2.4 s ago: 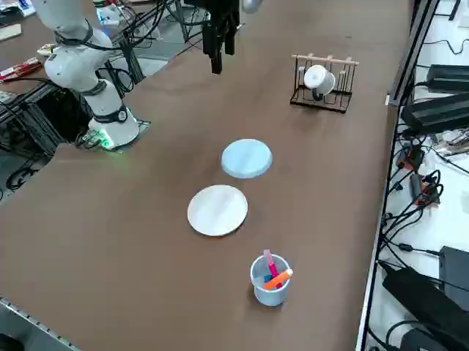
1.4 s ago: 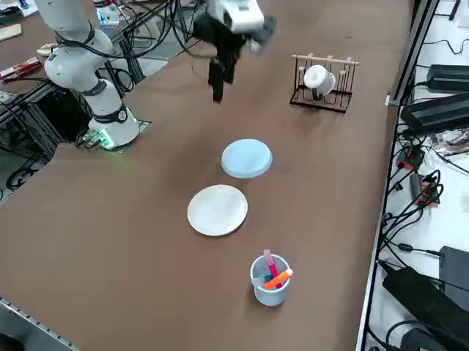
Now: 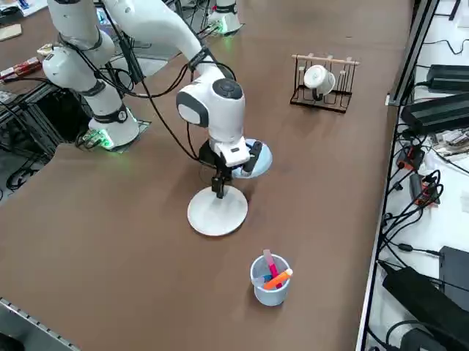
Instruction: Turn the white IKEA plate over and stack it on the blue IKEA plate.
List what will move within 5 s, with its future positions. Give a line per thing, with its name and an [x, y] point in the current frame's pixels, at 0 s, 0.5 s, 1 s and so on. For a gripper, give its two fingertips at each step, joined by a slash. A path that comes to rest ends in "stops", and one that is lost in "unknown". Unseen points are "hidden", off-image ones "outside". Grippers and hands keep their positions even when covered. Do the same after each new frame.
white plate: [218, 210] [216, 206] [215, 203] [217, 187] [227, 135] [235, 108] [241, 91] [248, 73] [244, 83] [236, 103] [236, 114]
gripper: [220, 197]/[229, 180] [221, 193]/[224, 187] [222, 189]/[222, 188] [224, 167]/[224, 166] [234, 112]/[234, 111] [242, 64]/[242, 63] [246, 41]/[246, 40] [236, 54]/[236, 53] [230, 74]/[229, 73] [222, 98]/[222, 97] [223, 111]/[222, 110]

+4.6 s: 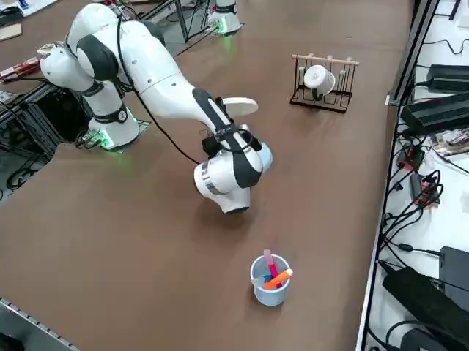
white plate: [234, 108] [237, 117] [239, 125] [238, 130] [240, 135] [242, 139] hidden hidden hidden hidden [246, 158]
gripper: [221, 101]/[221, 101] [224, 113]/[224, 113] [226, 119]/[225, 119] [225, 127]/[224, 126] [228, 133]/[225, 129] [234, 143]/[227, 133] [239, 154]/[225, 134] [248, 174]/[233, 152] [268, 194]/[246, 173] [283, 159]/[260, 136] [265, 133]/[255, 107]

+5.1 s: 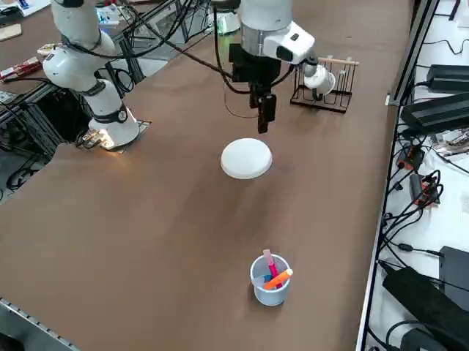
gripper: [261, 132]/[254, 107] [236, 140]/[237, 119] [235, 150]/[238, 131] [233, 161]/[237, 143] [234, 163]/[239, 146] [240, 157]/[244, 140] [251, 128]/[257, 109] [253, 82]/[262, 64] [247, 53]/[259, 35] [245, 50]/[259, 32] [244, 50]/[258, 32]

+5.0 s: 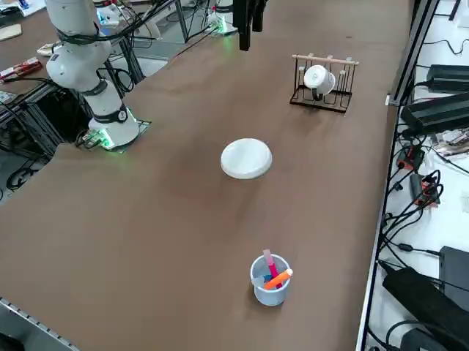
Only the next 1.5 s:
gripper: [244, 50]/[258, 32] [245, 52]/[258, 34] [243, 53]/[256, 36] [222, 59]/[237, 41]

